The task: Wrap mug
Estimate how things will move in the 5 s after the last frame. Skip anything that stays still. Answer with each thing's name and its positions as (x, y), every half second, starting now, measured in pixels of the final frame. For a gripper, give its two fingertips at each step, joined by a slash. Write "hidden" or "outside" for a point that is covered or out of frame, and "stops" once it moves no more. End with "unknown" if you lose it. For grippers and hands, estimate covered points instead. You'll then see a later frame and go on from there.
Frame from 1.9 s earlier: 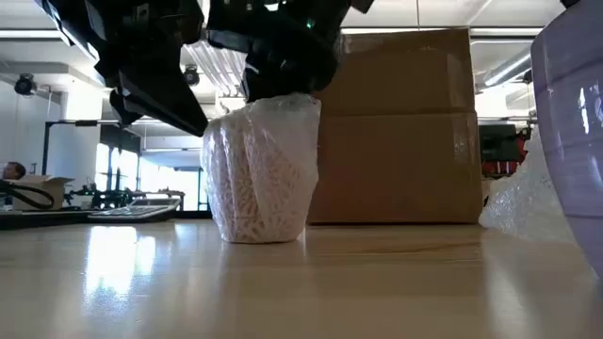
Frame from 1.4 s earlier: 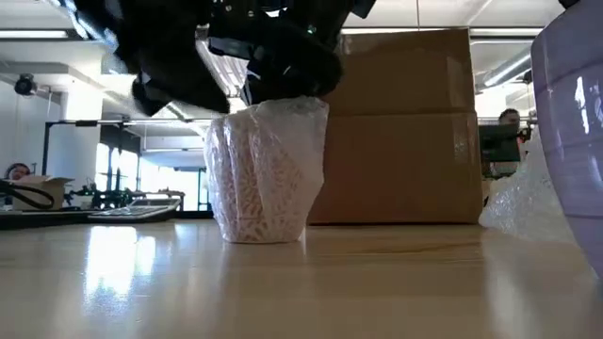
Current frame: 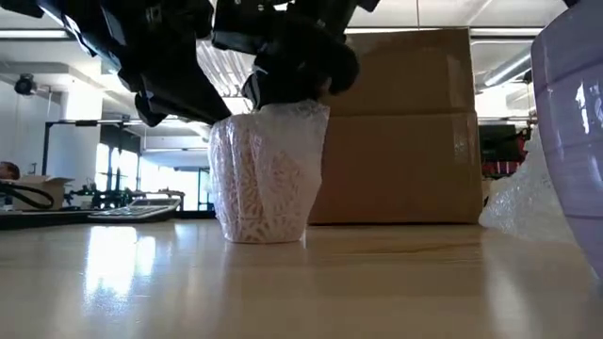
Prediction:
left gripper: (235, 121)/(226, 127) (236, 121)/(228, 127) (236, 120)/(228, 126) (236, 120)/(228, 126) (236, 117)/(228, 124) (235, 115)/(228, 122) (235, 114)/(228, 122) (236, 114)/(228, 121) (205, 42)/(198, 48) outside outside
right gripper: (262, 147)/(256, 142) (250, 115)/(245, 110) (258, 107)/(254, 102) (257, 134)/(252, 129) (256, 112)/(251, 107) (256, 93)/(251, 88) (260, 106)/(255, 101) (268, 138)/(262, 134) (271, 144)/(265, 140) (252, 131)/(247, 126) (240, 110)/(235, 105)

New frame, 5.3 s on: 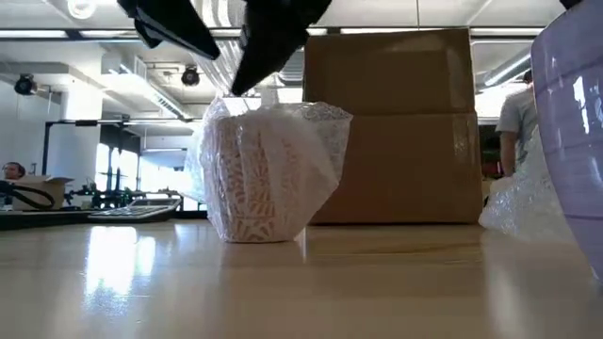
left gripper: (220, 54)/(214, 60) (227, 90)/(220, 97) (233, 120)/(225, 127) (235, 121)/(227, 128) (234, 113)/(225, 121) (215, 77)/(207, 83) (196, 40)/(189, 46) (195, 82)/(189, 88) (195, 124)/(189, 130) (196, 130)/(190, 135) (197, 135)/(191, 141)
right gripper: (236, 96)/(231, 91) (245, 107)/(240, 102) (254, 120)/(250, 115) (271, 115)/(265, 110) (290, 14)/(284, 10) (287, 39)/(281, 34) (285, 64)/(278, 58) (284, 107)/(270, 100) (283, 151)/(262, 141) (275, 159)/(260, 146) (266, 166)/(258, 151)

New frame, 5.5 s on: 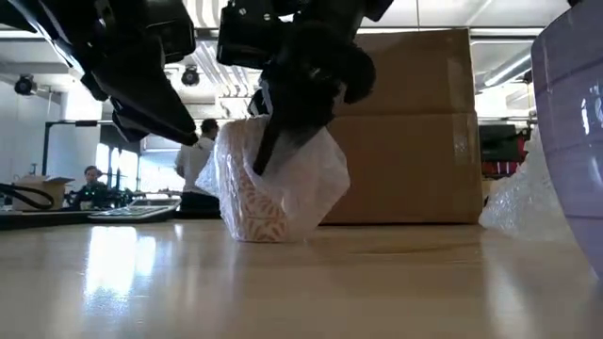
clear bubble wrap sheet: (542, 193) (542, 193) (542, 193) (542, 193) (542, 193) (542, 193) (542, 193) (542, 193) (542, 193) (521, 186) (424, 131)
left gripper: (198, 140)/(192, 146) (186, 97)/(180, 104) (180, 71)/(174, 79) (181, 73)/(175, 80) (182, 74)/(176, 81) (182, 74)/(176, 82) (182, 74)/(176, 82) (182, 74)/(176, 82) (182, 74)/(176, 82) (187, 72)/(181, 80) (203, 81)/(198, 88)
right gripper: (258, 174)/(256, 155) outside outside outside (365, 136)/(359, 127) (371, 123)/(361, 114) (385, 89)/(375, 81) outside (565, 146)/(556, 137) (528, 199)/(521, 191) (379, 102)/(370, 95)

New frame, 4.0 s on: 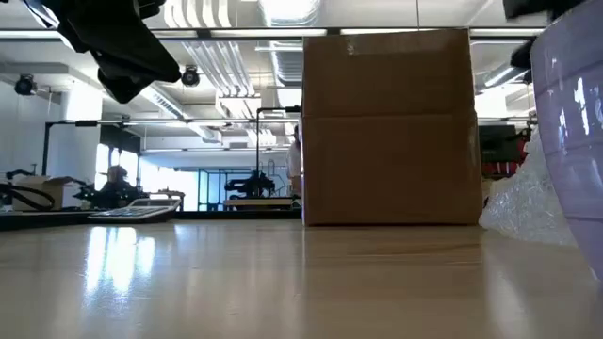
clear bubble wrap sheet: (542, 193) (521, 186) (424, 131) (265, 110) (254, 151) (264, 195) (205, 199) (170, 175) (116, 170) (108, 194) (129, 197)
left gripper: (182, 74)/(176, 82) (187, 72)/(181, 80) (203, 81)/(198, 88) (166, 60)/(159, 67) (162, 119)/(155, 125) (150, 193)/(143, 197) (79, 222)/(70, 223) (85, 201)/(75, 203) (90, 199)/(78, 202) (95, 198)/(82, 202) (85, 200)/(75, 202)
right gripper: (565, 146)/(556, 137) (528, 199)/(521, 191) (379, 102)/(370, 95) outside outside (414, 106)/(404, 102) (414, 143)/(391, 149) (314, 133)/(304, 128) (197, 130)/(192, 122) (172, 181)/(167, 176) (229, 173)/(224, 167)

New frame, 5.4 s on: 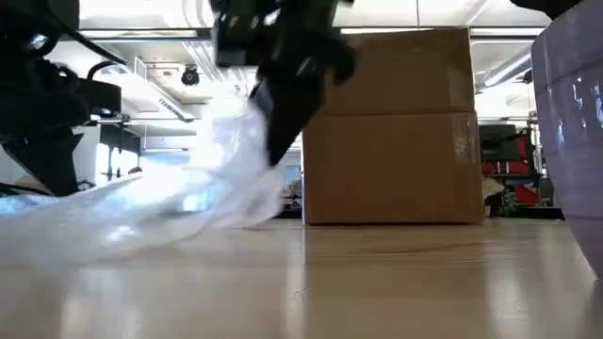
clear bubble wrap sheet: (146, 200) (184, 191) (203, 197) (207, 200) (194, 205) (165, 209) (165, 165) (198, 187) (224, 217) (180, 165) (156, 132)
left gripper: (77, 201)/(69, 202) (80, 203)/(72, 205) (83, 206)/(74, 208) (85, 205)/(76, 207) (93, 202)/(85, 205) (99, 204)/(90, 206) (92, 220)/(83, 223) (90, 229)/(79, 231) (92, 231)/(79, 233) (95, 230)/(82, 232) (98, 229)/(86, 231)
right gripper: (273, 167)/(269, 161) (321, 135)/(316, 130) (346, 131)/(338, 129) (397, 112)/(376, 123) (373, 174)/(357, 175) (328, 220)/(319, 212) (326, 118)/(317, 109) (382, 126)/(372, 120) (432, 188)/(416, 186) (346, 92)/(331, 115) (292, 58)/(280, 88)

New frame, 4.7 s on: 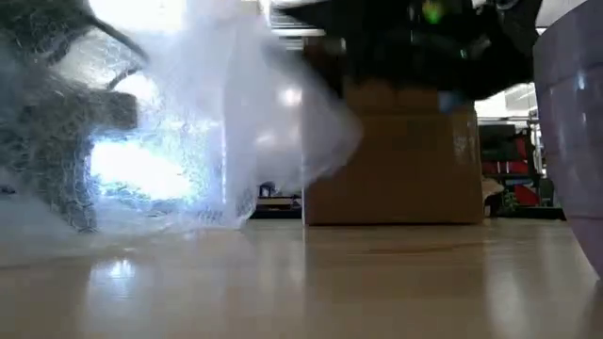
clear bubble wrap sheet: (146, 127) (163, 136) (180, 144) (198, 151) (297, 202) (301, 205) (316, 188) (165, 159) (66, 151) (101, 176) (203, 196)
right gripper: (278, 9)/(267, 49) (301, 93)/(290, 116) (325, 178)/(313, 183) (363, 221)/(264, 215) (482, 181)/(452, 179) (490, 166)/(457, 168) (405, 169)/(394, 162) (240, 171)/(218, 160) (123, 202)/(100, 188) (189, 238)/(175, 228) (364, 229)/(356, 223)

